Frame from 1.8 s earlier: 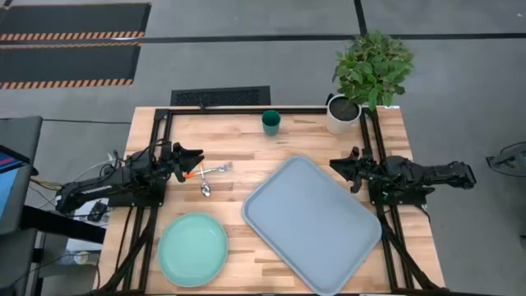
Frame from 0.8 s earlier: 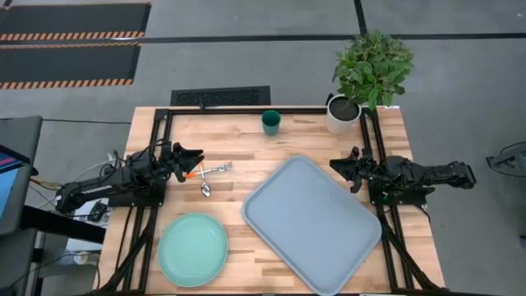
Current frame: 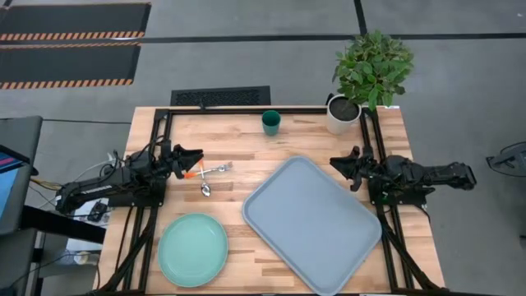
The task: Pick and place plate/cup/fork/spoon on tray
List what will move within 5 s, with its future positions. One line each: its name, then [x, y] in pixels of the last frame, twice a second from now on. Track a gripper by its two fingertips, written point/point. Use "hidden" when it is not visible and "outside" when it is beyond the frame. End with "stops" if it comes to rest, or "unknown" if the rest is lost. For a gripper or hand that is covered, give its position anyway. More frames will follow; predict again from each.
robot's left gripper: [203, 151]/[204, 155] [196, 142]/[192, 142] [186, 131]/[180, 132] [204, 153]/[207, 154] [203, 153]/[205, 155] [201, 153]/[204, 156] [199, 151]/[203, 154] stops
robot's right gripper: [330, 162]/[330, 158] [332, 160]/[331, 158] [349, 140]/[346, 136] [289, 154]/[291, 149] [257, 161]/[259, 151] [272, 133]/[274, 121] [268, 135]/[269, 124] [272, 131]/[273, 129] [286, 131]/[286, 131] [330, 194]/[330, 194] [358, 221]/[358, 221]

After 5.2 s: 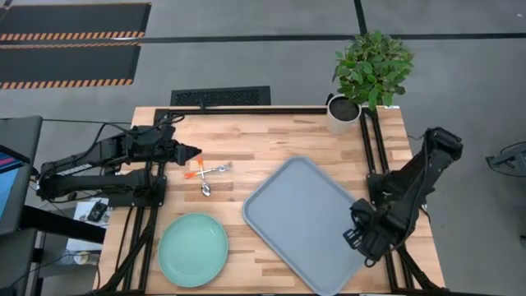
robot's left gripper: [197, 148]/[201, 150] [196, 148]/[201, 150] [196, 148]/[201, 150] [197, 148]/[201, 150] [198, 153]/[202, 155] [200, 170]/[203, 175] [192, 169]/[198, 174] [198, 169]/[204, 176] [196, 177]/[204, 180] [199, 175]/[207, 177] [203, 177]/[209, 178]
robot's right gripper: [360, 225]/[360, 224] [359, 221]/[360, 221] [356, 224]/[358, 223] [354, 226]/[361, 221] [355, 227]/[365, 220] [354, 218]/[362, 211] [345, 208]/[353, 200] [337, 196]/[345, 188] [333, 197]/[341, 188] stops

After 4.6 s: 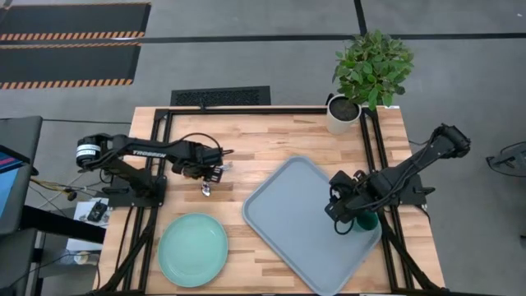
orange-handled spoon: [204, 179] [204, 179] [205, 178] [219, 174] [235, 164] [258, 127] [254, 105] [245, 101] [250, 104] [252, 105] [255, 104]
robot's left gripper: [198, 175]/[207, 177] [203, 177]/[208, 178] [206, 177]/[206, 177] [210, 180]/[210, 180] [239, 166]/[239, 166] [267, 128]/[267, 128] [251, 98]/[251, 98] [248, 104]/[248, 104] [253, 108]/[253, 108] stops
robot's right gripper: [331, 199]/[339, 190] [330, 198]/[338, 189] [330, 198]/[338, 189] [329, 199]/[337, 190] [318, 195]/[326, 186] [310, 176]/[317, 170] [310, 132]/[310, 133] [283, 120]/[278, 122] [275, 116]/[268, 119] [273, 119]/[267, 121] [269, 123]/[267, 123]

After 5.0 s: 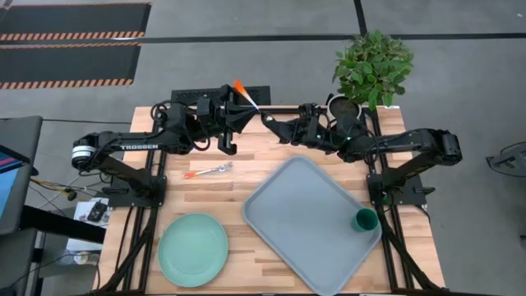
orange-handled spoon: [255, 104] [262, 106] [275, 143] [288, 180] [283, 196] [278, 197] [275, 196] stops
robot's left gripper: [256, 109]/[256, 109] [269, 129]/[269, 129] [243, 146]/[243, 146] [230, 143]/[230, 143] [228, 144]/[228, 144] [227, 145]/[227, 145] [227, 143]/[227, 144] stops
robot's right gripper: [269, 123]/[267, 123] [275, 120]/[275, 120] [312, 145]/[312, 145] [308, 175]/[308, 175] [295, 184]/[295, 184] [291, 185]/[291, 185] stops

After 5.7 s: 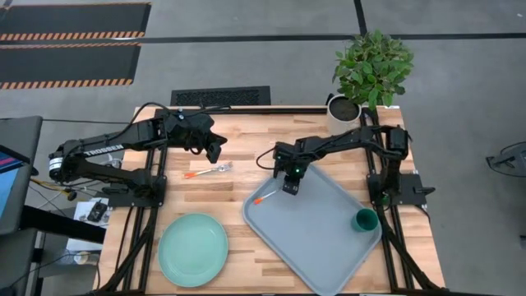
robot's right gripper: [290, 187]/[290, 185] [294, 193]/[294, 192] [291, 189]/[290, 189] [289, 189]/[289, 188] [290, 189]/[289, 186] [289, 188]/[288, 181] [277, 188]/[276, 181] [260, 191]/[260, 188] [259, 197]/[259, 197] [259, 201]/[259, 200] [260, 203]/[260, 203]

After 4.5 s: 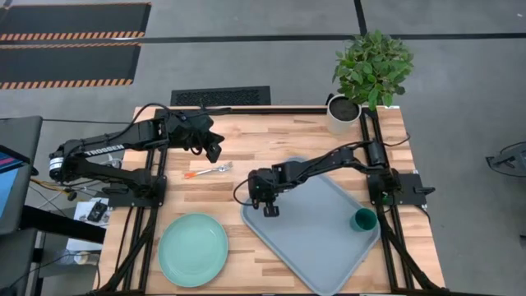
orange-handled fork: [209, 171] [209, 171] [209, 171] [209, 171] [209, 171] [209, 171] [210, 172] [210, 171] [216, 168] [227, 166] [237, 163]
robot's left gripper: [223, 138]/[223, 138] [223, 138]/[223, 138] [223, 138]/[223, 138] [222, 138]/[223, 138] [209, 148]/[214, 152] [203, 165]/[207, 169] [204, 172]/[207, 176] [206, 173]/[207, 173] [210, 166]/[210, 166] [220, 163]/[220, 163] [232, 164]/[232, 164]
robot's right gripper: [259, 201]/[259, 200] [260, 203]/[260, 203] [261, 207]/[261, 206] [261, 203]/[260, 200] [259, 187]/[259, 180] [260, 189]/[260, 180] [261, 189]/[261, 180] [266, 188]/[267, 180] [268, 192]/[268, 185] [269, 181]/[269, 180] [269, 156]/[274, 147]

